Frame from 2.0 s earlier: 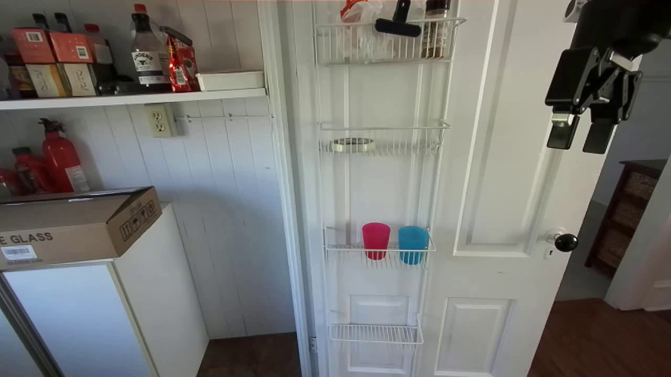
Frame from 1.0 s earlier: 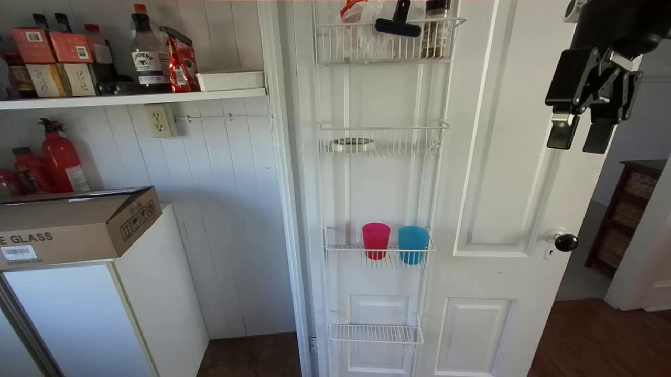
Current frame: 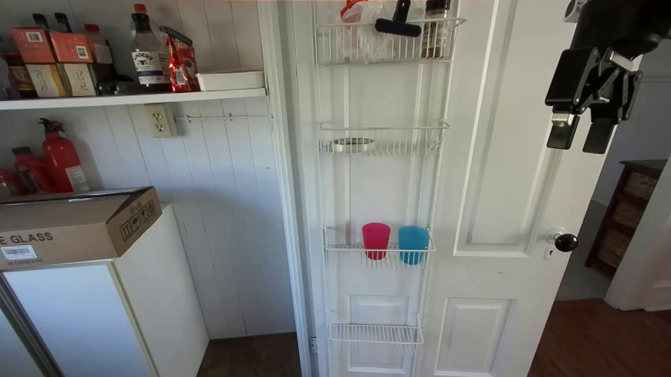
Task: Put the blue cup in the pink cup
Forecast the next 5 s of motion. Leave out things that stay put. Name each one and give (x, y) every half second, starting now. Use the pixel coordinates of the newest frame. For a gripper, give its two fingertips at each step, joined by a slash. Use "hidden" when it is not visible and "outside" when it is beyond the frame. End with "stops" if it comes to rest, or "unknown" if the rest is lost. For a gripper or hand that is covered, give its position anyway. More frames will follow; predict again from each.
gripper: (590, 152)/(557, 148) (590, 152)/(557, 149) (592, 184)/(552, 183) (540, 194)/(501, 191) (510, 218)/(474, 208) (500, 218)/(470, 204) (499, 218)/(469, 204) (486, 222)/(459, 206) (463, 239)/(437, 225) (455, 249)/(429, 240) (458, 239)/(432, 234)

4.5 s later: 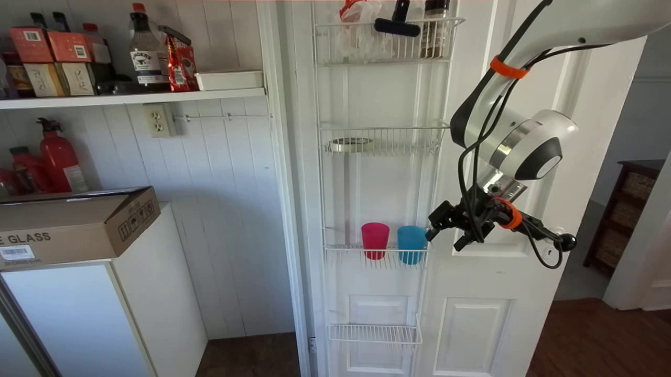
gripper: (455, 248)/(428, 239) (458, 239)/(432, 234) (450, 241)/(424, 236) (442, 229)/(418, 227) (436, 230)/(418, 228) (432, 236)/(420, 235) (432, 240)/(421, 238) (433, 239)/(422, 238) (437, 232)/(414, 226) (429, 237)/(412, 231) (428, 237)/(420, 234)

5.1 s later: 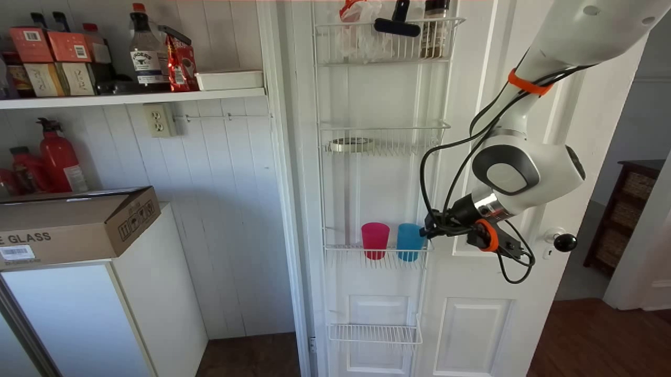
blue cup: (410, 242) (410, 241) (416, 235) (414, 224) (406, 210) (397, 208) (395, 215) (395, 211) (393, 208) (389, 215) (388, 219)
gripper: (427, 236)/(420, 234) (424, 236)/(421, 234) (429, 233)/(428, 233) (430, 216)/(429, 215) (420, 207)/(419, 207) (411, 207)/(411, 206) (410, 215)/(409, 215) (410, 209)/(409, 209) (407, 207)/(406, 207) (403, 216)/(402, 215) (403, 218)/(402, 218)

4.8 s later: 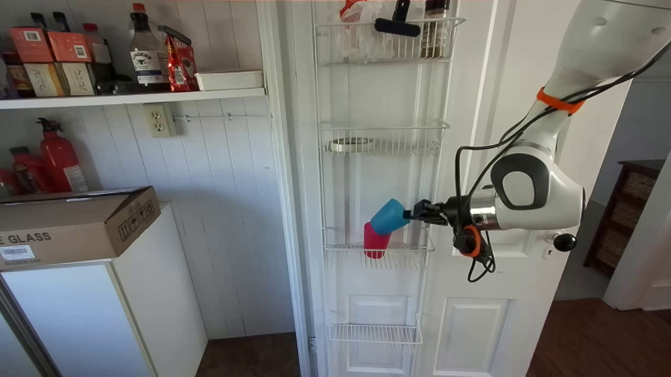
blue cup: (389, 218) (387, 221) (387, 224) (388, 229) (385, 230) (382, 232) (382, 234) (390, 235) (399, 237) (405, 238) (407, 239)
pink cup: (376, 240) (378, 240) (379, 240) (381, 240) (379, 239) (377, 239) (378, 239) (387, 241) (396, 243) (403, 244) (405, 245)
gripper: (404, 217)/(403, 216) (400, 223)/(399, 222) (403, 221)/(402, 221) (402, 225)/(401, 225) (401, 228)/(392, 225) (399, 232)/(391, 229) (394, 232)/(394, 232) (400, 230)/(399, 230) (414, 227)/(413, 227) (421, 234)/(420, 234) (424, 235)/(422, 234)

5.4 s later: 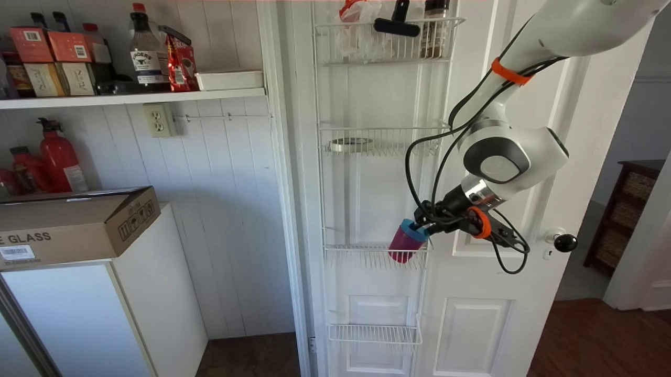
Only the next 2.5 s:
gripper: (424, 234)/(411, 230) (419, 232)/(397, 222) (420, 234)/(398, 224) (435, 238)/(413, 228) (463, 236)/(442, 225) (487, 217)/(465, 202)

